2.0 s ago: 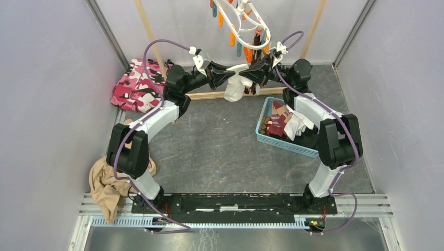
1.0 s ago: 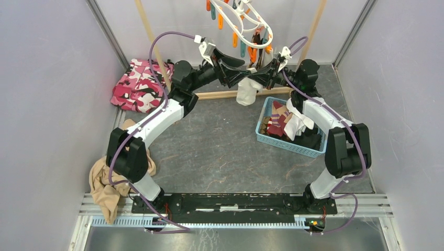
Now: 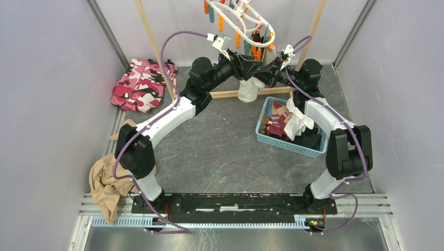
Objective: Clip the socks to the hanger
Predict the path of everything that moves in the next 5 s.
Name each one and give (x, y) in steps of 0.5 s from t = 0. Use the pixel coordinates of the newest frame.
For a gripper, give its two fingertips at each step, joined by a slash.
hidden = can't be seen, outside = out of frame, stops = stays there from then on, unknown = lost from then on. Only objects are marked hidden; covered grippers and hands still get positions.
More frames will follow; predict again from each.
white sock: (250, 87) (252, 85) (252, 86) (252, 86) (253, 84) (253, 83) (256, 82) stops
robot's left gripper: (253, 57)/(262, 62) (247, 73)/(257, 78) (255, 57)/(267, 60) (256, 57)/(267, 58) (259, 50)/(269, 51) (260, 46)/(267, 47) (261, 46)/(265, 47) (259, 45)/(263, 46) stops
robot's right gripper: (251, 73)/(251, 73) (252, 72)/(252, 72) (253, 71)/(253, 71) (253, 71)/(253, 71) (254, 70)/(254, 70) (254, 69)/(254, 69) (258, 66)/(258, 66) stops

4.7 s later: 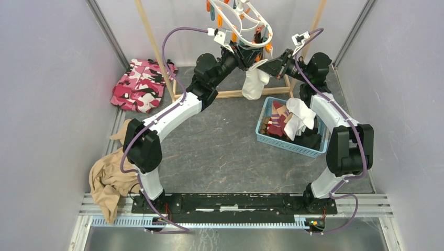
white sock: (255, 80) (255, 79) (255, 78) (255, 78) (256, 78) (251, 80) (248, 75) (248, 78) (244, 75) stops
robot's left gripper: (257, 46)/(260, 47) (257, 46)/(260, 47) (258, 46)/(261, 47) (257, 47)/(260, 49) (253, 45)/(263, 50) (245, 51)/(259, 58) (225, 76)/(239, 85) (214, 88)/(228, 95) (213, 89)/(226, 97) (213, 92)/(225, 101) (210, 93)/(223, 103)
robot's right gripper: (259, 66)/(259, 66) (258, 64)/(258, 64) (258, 63)/(258, 63) (258, 62)/(258, 62) (257, 63)/(257, 63) (257, 65)/(258, 65) (257, 71)/(260, 69) (261, 75)/(266, 70) (266, 85)/(274, 78) (278, 94)/(290, 88) (291, 110)/(302, 110)

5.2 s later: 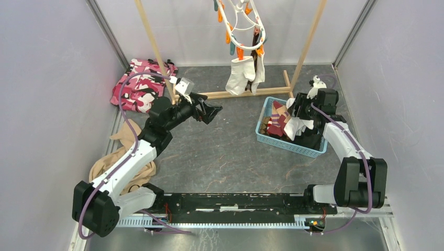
white sock: (240, 76) (239, 76) (238, 76) (237, 75) (235, 75) (234, 75) (233, 74) stops
white sock: (298, 119) (298, 119) (288, 116) (277, 111) (265, 107) (254, 102) (245, 100) (243, 102) (240, 104) (238, 107) (236, 109)
robot's left gripper: (208, 97)/(221, 106) (206, 99)/(220, 108) (206, 100)/(219, 109) (205, 100)/(219, 109) (208, 100)/(221, 110) (218, 98)/(225, 111) (220, 92)/(225, 95) (223, 96)/(228, 95) (228, 97)/(228, 97) (220, 99)/(220, 99) (224, 102)/(224, 102)
robot's right gripper: (289, 110)/(299, 111) (288, 107)/(298, 108) (290, 107)/(297, 108) (293, 105)/(293, 105) (298, 94)/(298, 94) (271, 87)/(271, 86) (243, 103)/(243, 103) (236, 105)/(236, 105) (232, 107)/(234, 105) (233, 113)/(239, 101) (225, 124)/(232, 106)

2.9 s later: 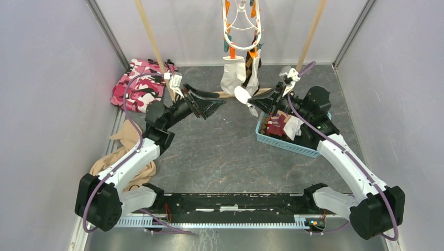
white sock: (246, 99) (243, 101) (241, 104) (239, 106) (237, 108) (234, 110) (232, 113) (230, 115) (228, 117) (225, 119) (223, 122)
robot's left gripper: (219, 94)/(224, 100) (222, 94)/(227, 94) (228, 97)/(228, 97) (222, 97)/(222, 97) (223, 97)/(223, 97) (221, 105)/(221, 105) (221, 104)/(221, 104) (220, 105)/(221, 105) (206, 105)/(216, 102) (215, 108)/(220, 104) (220, 106)/(221, 105)
robot's right gripper: (249, 99)/(249, 99) (237, 106)/(237, 105) (233, 106)/(233, 106) (233, 113)/(239, 101) (229, 123)/(235, 106) (217, 119)/(223, 105) (219, 114)/(222, 108) (220, 110)/(220, 110) (232, 101)/(232, 101) (226, 101)/(226, 101) (223, 102)/(223, 102)

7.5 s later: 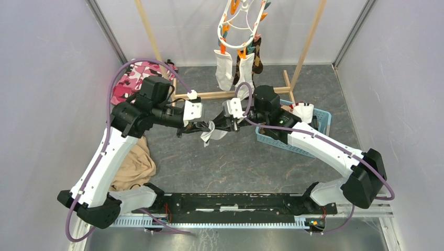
white sock: (212, 133) (215, 132) (217, 132) (220, 131) (223, 130) (226, 129) (229, 129) (232, 128) (235, 127) (236, 125) (236, 122)
robot's left gripper: (210, 130)/(210, 130) (202, 112)/(206, 132) (203, 113)/(212, 134) (213, 111)/(218, 121) (214, 118)/(214, 118) (215, 119)/(215, 119) (216, 118)/(216, 118) (216, 116)/(216, 116) (210, 104)/(217, 121) (190, 104)/(198, 114) (195, 99)/(205, 112)
robot's right gripper: (207, 128)/(206, 126) (214, 126)/(214, 126) (225, 117)/(225, 117) (225, 115)/(225, 115) (225, 119)/(227, 112) (223, 125)/(225, 112) (223, 120)/(223, 117) (222, 117)/(222, 117) (227, 115)/(227, 115) (234, 123)/(234, 123) (236, 112)/(236, 112)

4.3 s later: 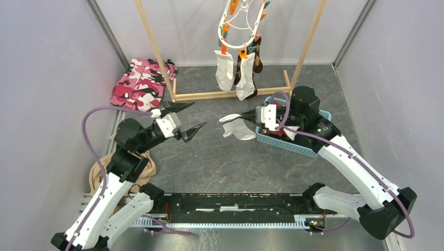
white sock: (225, 70) (224, 70) (222, 70) (221, 70) (220, 70) (219, 70) (218, 70) (216, 70) (215, 70) stops
white sock: (237, 127) (236, 123) (235, 120) (235, 116) (234, 113) (233, 109) (233, 106) (232, 102) (231, 99) (231, 96) (230, 92)
robot's left gripper: (195, 102)/(206, 120) (191, 106)/(198, 114) (209, 81)/(223, 91) (232, 79)/(243, 84) (239, 73)/(244, 74) (228, 65)/(228, 65) (198, 47)/(198, 47) (193, 40)/(193, 40) (194, 37)/(194, 37) (190, 49)/(197, 49) (183, 50)/(192, 54)
robot's right gripper: (235, 115)/(235, 115) (232, 130)/(232, 130) (267, 82)/(267, 82) (286, 75)/(286, 75) (283, 78)/(283, 78) (282, 78)/(282, 78) (275, 80)/(275, 80) (266, 72)/(266, 72) (271, 63)/(271, 63) (281, 59)/(281, 59) (242, 70)/(242, 70)

